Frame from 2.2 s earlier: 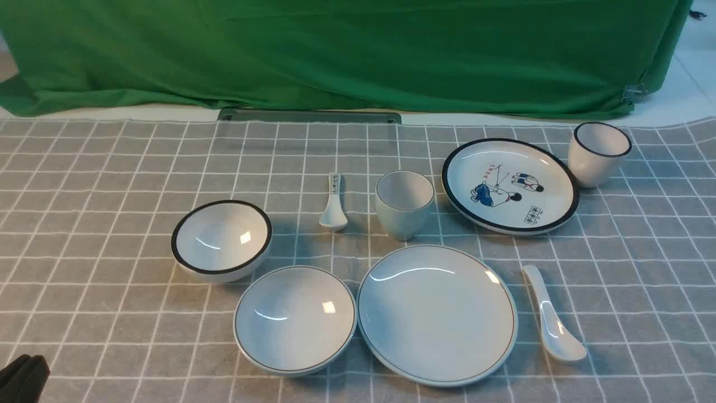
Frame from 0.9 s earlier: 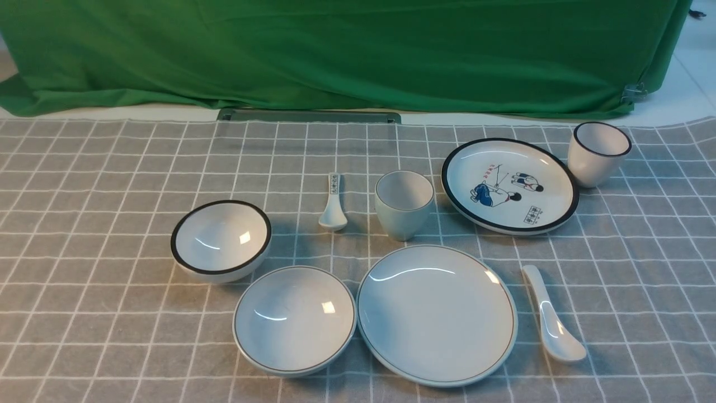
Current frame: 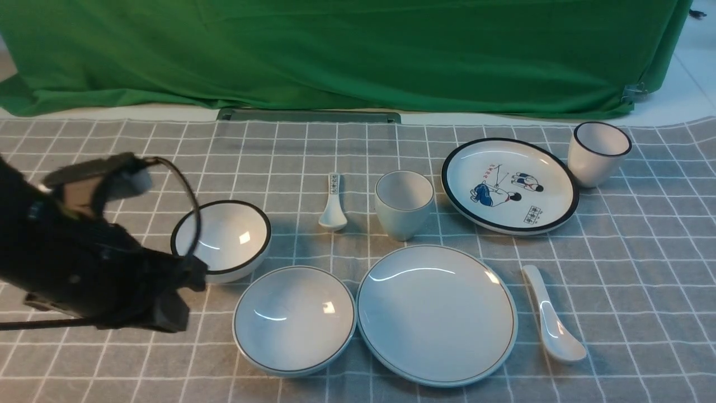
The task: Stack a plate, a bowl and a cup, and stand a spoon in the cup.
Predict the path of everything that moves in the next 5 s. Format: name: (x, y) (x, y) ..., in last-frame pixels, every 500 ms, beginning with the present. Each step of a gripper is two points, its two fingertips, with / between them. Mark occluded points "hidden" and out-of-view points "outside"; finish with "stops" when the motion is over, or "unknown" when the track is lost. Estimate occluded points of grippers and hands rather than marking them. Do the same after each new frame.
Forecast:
pale bowl with thin rim: (295, 320) (295, 320) (299, 308) (351, 260) (433, 283) (437, 298) stops
pale cup with thin rim: (404, 205) (404, 205) (404, 205) (404, 205) (404, 205) (404, 205) (404, 205) (397, 176) (422, 232) (438, 281) (438, 282)
robot's left gripper: (183, 321)/(183, 321) (232, 307)/(241, 307) (218, 332)/(254, 333) (301, 224)/(303, 224) (383, 289)/(386, 289) (380, 240)/(415, 247) (364, 161)/(400, 165) (375, 182)/(378, 183) (419, 234)/(422, 235) (416, 260)/(426, 265) (405, 201)/(410, 204)
robot's right gripper: outside outside outside outside outside outside outside outside outside outside (590, 242)/(608, 235)

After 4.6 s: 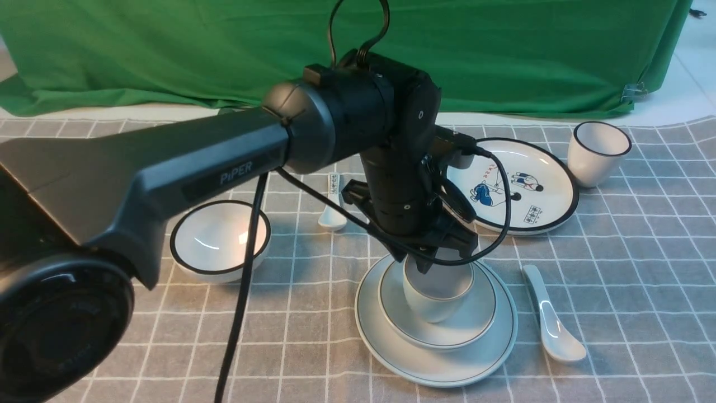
large plain white spoon: (553, 317) (553, 317) (565, 319) (530, 251) (459, 208) (432, 240) (431, 251) stops
robot's left gripper: (411, 259)/(429, 268) (393, 182)/(394, 183) (276, 256)/(277, 256) (242, 260)/(243, 260) (235, 251)/(236, 251) (233, 248)/(233, 249) (212, 231)/(214, 231) (59, 246)/(60, 246) (81, 288)/(83, 288) (81, 287)/(82, 288) (18, 330)/(20, 331)
robot's right gripper: outside (556, 244)/(583, 234) (495, 266)/(527, 254) (500, 199)/(514, 194) (401, 136)/(417, 130) (392, 178)/(409, 171) (440, 190)/(460, 178) outside outside outside outside

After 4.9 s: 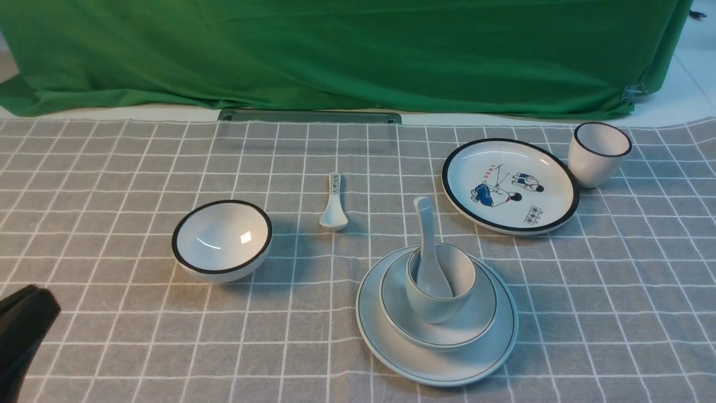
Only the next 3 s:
robot's left gripper: (36, 303)/(37, 304) (23, 371)/(25, 371) stops

